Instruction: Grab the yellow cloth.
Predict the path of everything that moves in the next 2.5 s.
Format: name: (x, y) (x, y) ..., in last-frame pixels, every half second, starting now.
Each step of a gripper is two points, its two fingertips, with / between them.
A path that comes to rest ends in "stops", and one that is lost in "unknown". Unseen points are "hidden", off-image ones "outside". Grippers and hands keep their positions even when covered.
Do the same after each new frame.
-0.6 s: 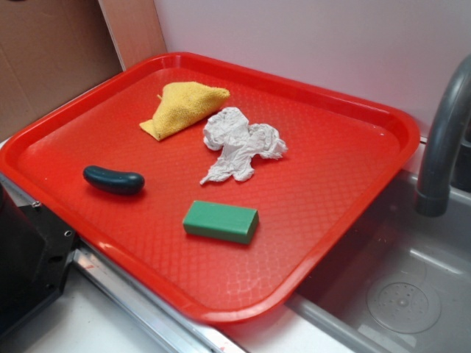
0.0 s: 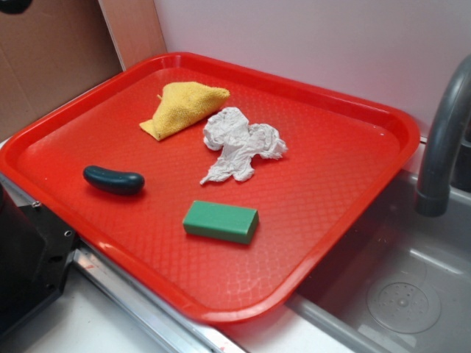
robot's right gripper: outside/(23, 8) (19, 10)/(41, 29) (83, 41)/(100, 66) (131, 70)/(151, 97) (166, 93)/(184, 120) (183, 104)/(194, 120)

